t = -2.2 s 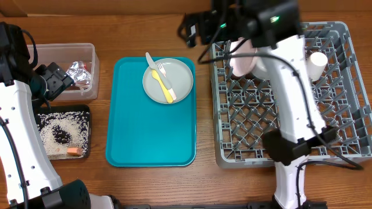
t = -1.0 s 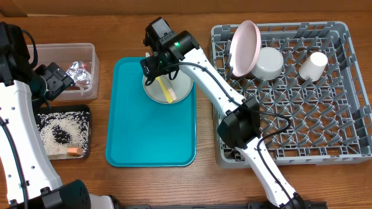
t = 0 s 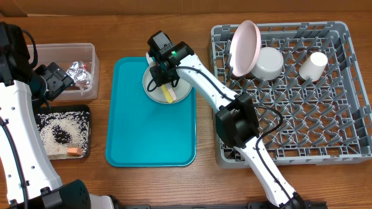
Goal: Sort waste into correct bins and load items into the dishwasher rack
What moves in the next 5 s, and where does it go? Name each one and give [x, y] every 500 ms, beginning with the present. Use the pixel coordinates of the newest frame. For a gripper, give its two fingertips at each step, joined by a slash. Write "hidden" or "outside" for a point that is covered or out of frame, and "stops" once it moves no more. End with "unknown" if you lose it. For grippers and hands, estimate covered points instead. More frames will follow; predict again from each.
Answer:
grey plastic knife: [158, 71] [161, 70] [161, 70] [162, 70] [163, 68] [163, 69] [162, 75] [162, 75] [163, 76] [168, 79] [173, 80]
pale pink plastic fork: [167, 81] [168, 80] [168, 80] [169, 80] [170, 80] [170, 80] [170, 80] [170, 80] [170, 80] [172, 80] [174, 79]
robot's right gripper: [157, 81]/[167, 77] [162, 79]/[166, 77] [164, 78]/[167, 77] [165, 79]/[168, 78] [165, 76]/[168, 75] [175, 66]/[178, 65] [161, 62]/[175, 63] [165, 70]/[179, 73] [164, 67]/[174, 70] [171, 69]/[171, 69] [177, 67]/[177, 67]

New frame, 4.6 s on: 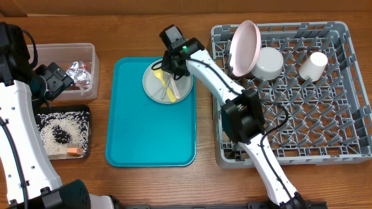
grey plastic knife: [169, 80] [180, 76] [228, 54] [226, 70] [220, 80] stops
pale pink plastic fork: [172, 80] [174, 79] [174, 79] [174, 79] [174, 79] [174, 79] [174, 79] [174, 79] [175, 79] [176, 79] [185, 60]
robot's right gripper: [173, 69]/[173, 69] [177, 67]/[177, 67] [228, 34]/[228, 34] [224, 57]/[227, 56] [217, 54]/[234, 53] [168, 66]/[191, 60] [167, 80]/[185, 75] [170, 84]/[185, 80] [174, 81]/[182, 79] [178, 81]/[179, 81] [181, 63]/[182, 63]

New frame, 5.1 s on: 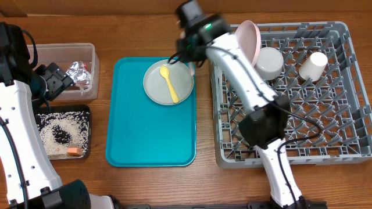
pale pink plastic fork: [187, 55] [230, 45] [223, 66] stops
yellow plastic spoon: [169, 83] [169, 83] [169, 83] [169, 83] [169, 83] [169, 83] [168, 83] [166, 84] [166, 85] [167, 80] [200, 55]
robot's right gripper: [189, 56]/[190, 56] [229, 50]/[230, 50] [218, 59]/[237, 58] [176, 62]/[196, 57] [170, 94]/[188, 88] [164, 95]/[181, 89] [170, 95]/[177, 93] [171, 93]/[172, 93] [170, 96]/[174, 95] [171, 96]/[171, 96] [199, 59]/[199, 59]

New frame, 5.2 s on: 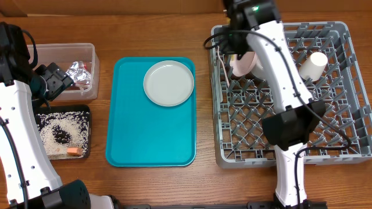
yellow plastic spoon: [231, 38] [226, 49] [225, 69] [225, 69] [225, 69] [225, 69] [225, 69] [225, 69] [225, 69] hidden [225, 69]
small grey plate: [169, 83] [169, 83] [169, 83] [169, 83] [169, 83] [169, 83] [169, 83] [164, 88] [165, 93] [192, 91] [227, 88]
robot's right gripper: [231, 50]/[232, 50] [224, 59]/[230, 59] [218, 63]/[236, 62] [165, 68]/[196, 67] [164, 75]/[194, 82] [168, 92]/[191, 104] [170, 100]/[189, 112] [178, 105]/[181, 107] [186, 101]/[186, 101] [214, 80]/[214, 80] [254, 84]/[254, 84]

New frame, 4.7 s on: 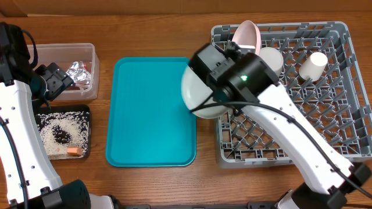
small grey plate: [206, 90] [242, 87] [254, 95] [259, 102] [255, 109] [254, 116] [254, 120] stops
robot's right gripper: [240, 88]/[241, 88] [275, 85]/[275, 85] [296, 99]/[296, 99] [291, 102]/[291, 102] [289, 105]/[289, 105] [253, 109]/[288, 113] [263, 63]/[301, 77] [320, 113]/[360, 133] [301, 129]/[336, 147] [290, 109]/[323, 124] [276, 117]/[305, 122]

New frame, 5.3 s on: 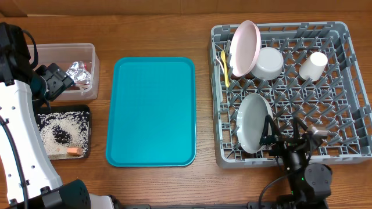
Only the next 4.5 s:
robot's left gripper: [37, 112]/[65, 87] [37, 112]/[65, 87] [37, 112]/[65, 87] [37, 112]/[65, 87] [37, 112]/[65, 87] [38, 114]/[66, 88] [64, 84]/[96, 66] [89, 106]/[120, 101] [96, 117]/[126, 117] [96, 125]/[125, 121]
robot's right gripper: [267, 116]/[294, 118] [268, 117]/[294, 119] [271, 114]/[300, 114] [267, 117]/[295, 117] stops

